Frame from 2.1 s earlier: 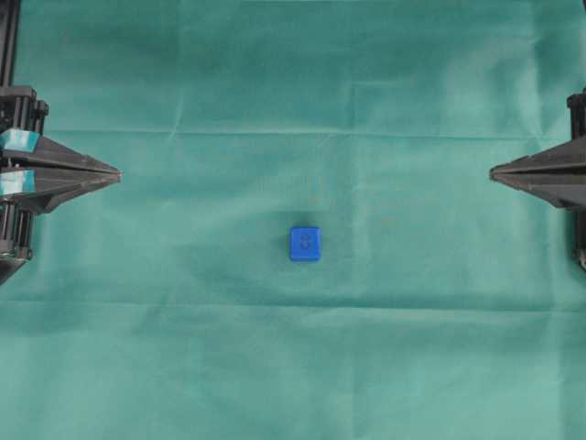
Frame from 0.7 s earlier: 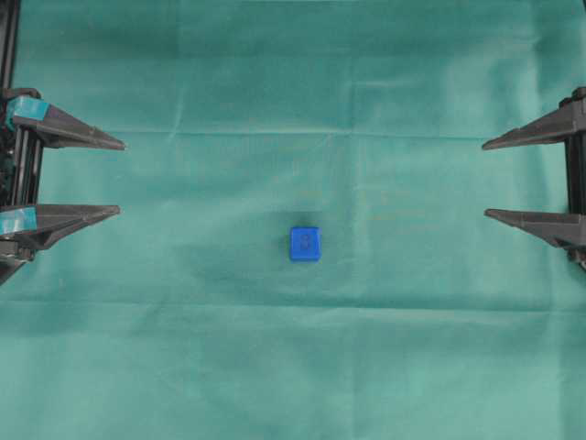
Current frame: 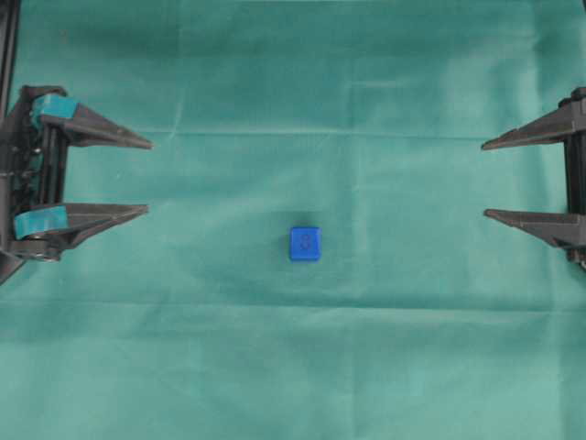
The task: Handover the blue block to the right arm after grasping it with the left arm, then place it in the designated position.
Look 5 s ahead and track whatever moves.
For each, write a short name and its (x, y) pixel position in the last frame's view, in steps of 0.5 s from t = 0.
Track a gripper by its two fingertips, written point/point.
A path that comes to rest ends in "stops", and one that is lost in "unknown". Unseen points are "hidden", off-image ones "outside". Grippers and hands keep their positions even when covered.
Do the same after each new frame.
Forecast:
left gripper: (153, 146)/(148, 209) (220, 144)/(218, 209) (297, 147)/(296, 211) (321, 152)/(320, 215) (320, 162)/(321, 225) (315, 171)/(315, 234) (316, 171)/(316, 235) (316, 171)/(316, 235) (316, 174)/(316, 238) (316, 187)/(316, 246) (315, 202)/(315, 257)
right gripper: (481, 148)/(483, 213) (478, 149)/(481, 214) (477, 149)/(480, 214) (477, 149)/(480, 214) (476, 150)/(479, 215) (474, 151)/(477, 216) (472, 152)/(475, 217) (472, 153)/(475, 217) (472, 153)/(474, 217) (468, 155)/(472, 218) (467, 156)/(470, 219)

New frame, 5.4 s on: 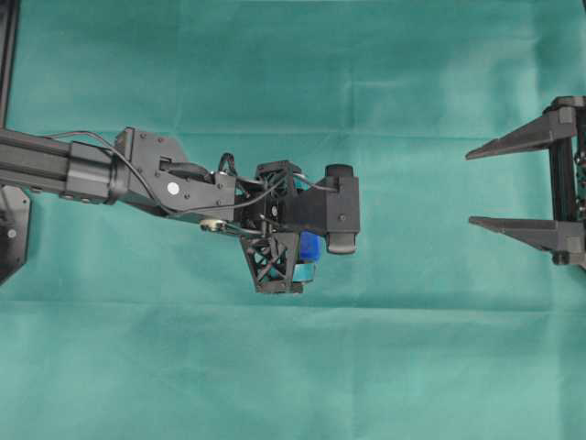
blue block: (305, 244) (305, 244) (306, 245) (306, 246) (303, 243) (305, 232) (303, 223) (301, 214) (300, 209) (300, 206) (299, 204)
left gripper: (314, 214)/(313, 266) (313, 219)/(312, 264) (312, 225)/(312, 263) (311, 230)/(311, 261) (308, 226)/(308, 259) (310, 213)/(310, 251) (311, 202)/(310, 243) (311, 190)/(310, 236) (312, 185)/(312, 234) (312, 181)/(314, 234) (312, 178)/(316, 234)

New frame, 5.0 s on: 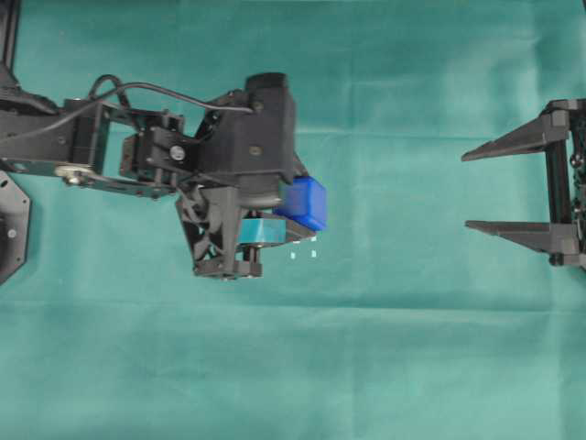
blue block: (299, 203) (277, 197) (258, 192) stops
left gripper: (312, 178)/(316, 234) (296, 174)/(296, 229) (284, 171)/(279, 225) stops
right gripper: (461, 159)/(464, 224) (461, 159)/(464, 224) (461, 158)/(464, 223) (461, 157)/(464, 223) (461, 156)/(464, 222) (461, 151)/(464, 219) (474, 137)/(473, 209) (483, 142)/(471, 194) (479, 146)/(467, 189) (473, 152)/(464, 192) (472, 156)/(462, 197)

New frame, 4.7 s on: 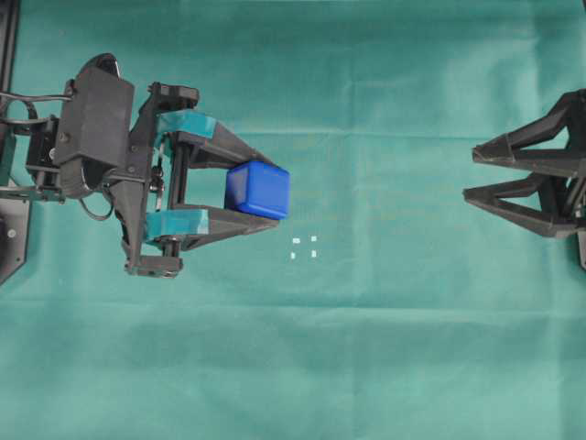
blue block: (257, 190) (256, 189) (256, 185) (256, 185) (256, 185) (256, 185) (256, 185) (257, 186) (257, 187) (263, 187) (275, 187)
left gripper: (283, 170)/(279, 223) (282, 169)/(278, 222) (282, 165)/(278, 219) (282, 165)/(278, 219) (282, 165)/(278, 219) (282, 165)/(278, 219) (282, 165)/(278, 219) (282, 166)/(279, 220) (283, 167)/(279, 221) (277, 166)/(273, 222) (263, 165)/(258, 226)
right gripper: (472, 154)/(463, 194) (472, 158)/(461, 198) (470, 159)/(460, 199) (436, 169)/(430, 206) (356, 183)/(362, 213) (299, 186)/(316, 216) (250, 188)/(278, 217) (222, 188)/(255, 217) (222, 188)/(255, 214) (227, 187)/(260, 214) (241, 186)/(271, 212)

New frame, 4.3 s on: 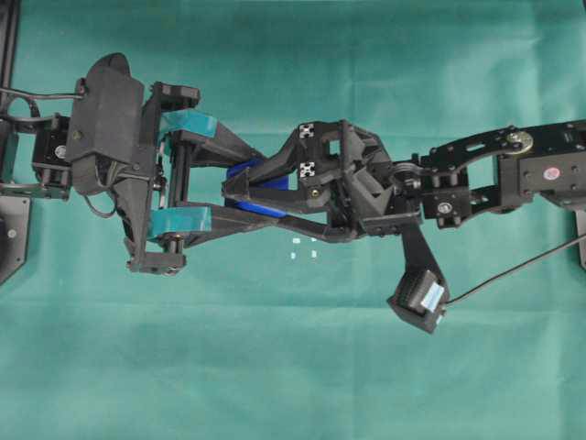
blue block: (257, 187) (270, 187) (283, 186) (296, 186) (302, 191) (307, 196) (311, 196) (317, 187) (317, 187) (317, 187) (328, 178)
left gripper: (283, 167)/(279, 221) (269, 166)/(264, 225) (254, 164)/(250, 228) (240, 163)/(235, 232) (237, 164)/(232, 232) stops
right gripper: (222, 188)/(255, 214) (235, 187)/(267, 213) (249, 186)/(278, 211) (263, 184)/(289, 210) (270, 176)/(292, 215) (276, 171)/(291, 224) (281, 168)/(290, 230) (290, 159)/(293, 221) (290, 159)/(293, 221) (290, 159)/(293, 221) (304, 150)/(303, 209)

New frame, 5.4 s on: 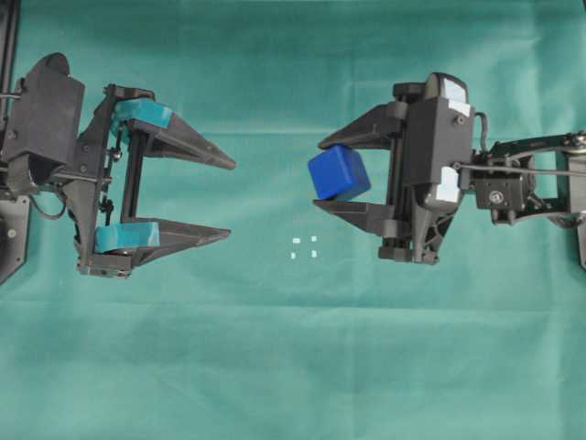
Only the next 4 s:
blue block: (339, 173) (350, 180) (345, 188) (323, 213) (315, 228) (310, 240) (307, 246) (307, 245) hidden
right gripper: (318, 146)/(313, 202) (331, 153)/(324, 208) (326, 163)/(320, 215) (310, 189)/(306, 237) (305, 207)/(302, 250) (303, 222)/(300, 260) (301, 230)/(299, 265) (297, 223)/(295, 264) (291, 216)/(288, 265)

